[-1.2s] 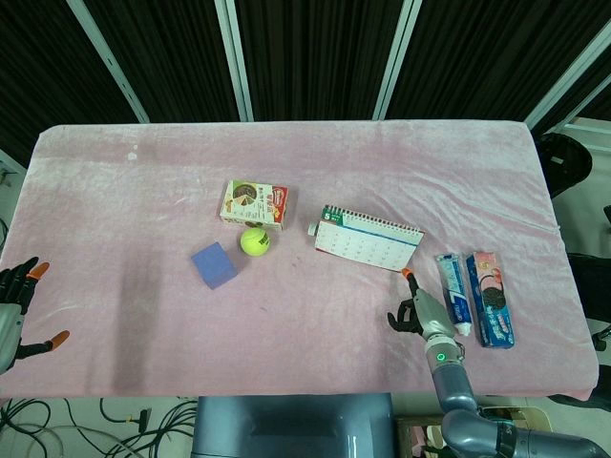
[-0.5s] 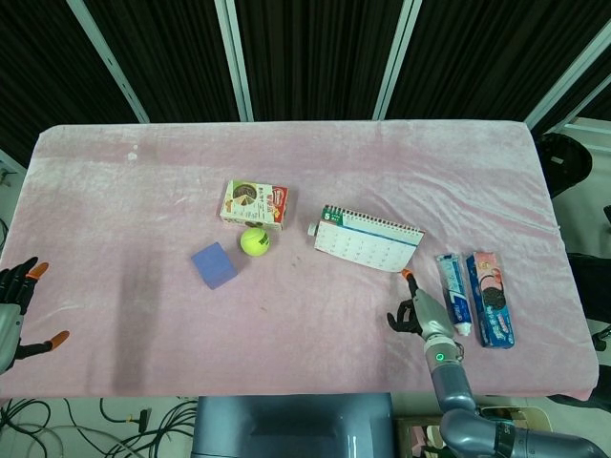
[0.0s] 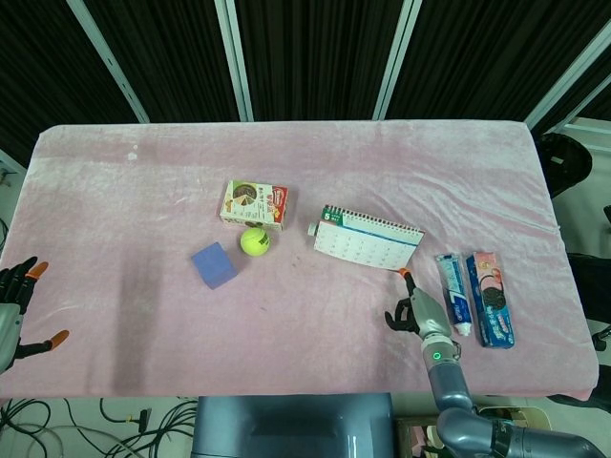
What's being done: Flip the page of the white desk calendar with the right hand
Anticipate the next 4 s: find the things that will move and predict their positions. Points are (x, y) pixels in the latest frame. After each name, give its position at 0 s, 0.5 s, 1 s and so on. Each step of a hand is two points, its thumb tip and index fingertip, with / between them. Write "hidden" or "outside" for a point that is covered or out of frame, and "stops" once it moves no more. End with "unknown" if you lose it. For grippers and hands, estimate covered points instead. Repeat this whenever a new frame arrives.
white desk calendar: (368, 239) (368, 238) (364, 239) (368, 235) (374, 217) (374, 218) (373, 221) (371, 225) (370, 227)
right robot hand: (387, 313)/(401, 270) (382, 304)/(395, 264) (371, 296)/(385, 259) (362, 276)/(363, 247) (385, 235)/(399, 178) (400, 259)/(411, 191) (418, 266)/(428, 196) (436, 273)/(445, 202) (447, 277)/(455, 205)

